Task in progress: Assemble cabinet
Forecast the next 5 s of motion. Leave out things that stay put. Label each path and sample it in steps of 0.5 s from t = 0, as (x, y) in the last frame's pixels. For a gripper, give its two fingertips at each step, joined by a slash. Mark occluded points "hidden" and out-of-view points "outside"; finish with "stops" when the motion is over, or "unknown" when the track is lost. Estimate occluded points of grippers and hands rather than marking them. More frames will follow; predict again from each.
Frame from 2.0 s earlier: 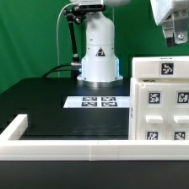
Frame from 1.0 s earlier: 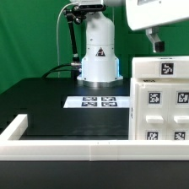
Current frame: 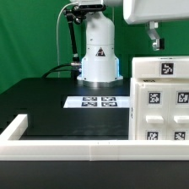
gripper: (162, 49)/outside (165, 50)/outside (176, 54)/(178, 51) (177, 63)/(173, 60) (171, 74)/(169, 70) (170, 74)/(169, 71) (165, 74)/(173, 71) (158, 74)/(178, 72) (151, 76)/(182, 75) (150, 75)/(183, 75) (151, 75)/(181, 76)

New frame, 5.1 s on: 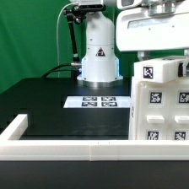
white cabinet top: (165, 69) (167, 69) (170, 68) (163, 69) stops
gripper: (152, 76)/(179, 76) (159, 76)/(175, 78) (169, 74)/(171, 77) (172, 74)/(171, 79) (178, 61)/(180, 63) (177, 57)/(184, 56) (174, 53)/outside (165, 55)/outside (160, 55)/outside (161, 56)/outside (164, 60)/(180, 57)

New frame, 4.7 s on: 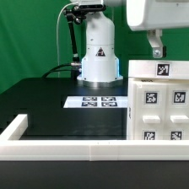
gripper: (163, 57)/outside (160, 62)/(172, 58) (155, 66)/(161, 62) (149, 70)/(155, 66) (148, 70)/(155, 66) (144, 69)/(161, 66) (144, 68)/(172, 68) (148, 68)/(179, 68) (150, 68)/(181, 69) (163, 69)/(187, 69) (169, 69)/(186, 69)

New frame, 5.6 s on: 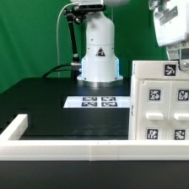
white cabinet top: (167, 70) (164, 69) (159, 71) stops
white cabinet body with doors: (166, 113) (162, 112) (159, 114) stops
gripper: (176, 69)/(183, 69) (182, 68)/(177, 70) (184, 65)/(180, 67) (185, 54)/(184, 53) (176, 56)/outside (172, 55)/outside (161, 57)/outside (158, 56)/outside (157, 60)/(183, 55) (160, 61)/(170, 57) (150, 69)/(155, 64)

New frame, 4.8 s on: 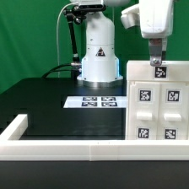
white cabinet top: (159, 71) (158, 71) (157, 71) (157, 72) (159, 72) (161, 72) (158, 72) (157, 72) (161, 71) (163, 70) (167, 67)
white cabinet body with doors: (159, 114) (158, 114) (157, 114) (156, 114) (157, 115) (158, 115) (157, 115) (158, 114) (161, 114) (160, 112) (158, 108)
gripper: (156, 65)/(159, 61) (144, 74)/(150, 68) (144, 73)/(149, 69) (140, 73)/(152, 70) (137, 73)/(161, 71) (142, 72)/(172, 71) (143, 71)/(173, 72) (152, 71)/(178, 72) (161, 70)/(182, 72) (167, 70)/(179, 73) (179, 68)/(180, 72)

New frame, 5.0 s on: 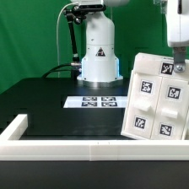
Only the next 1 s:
white cabinet top: (167, 67) (168, 65) (160, 68)
gripper: (179, 68)/(180, 72) (182, 68)/(181, 71) (186, 67)/(183, 72)

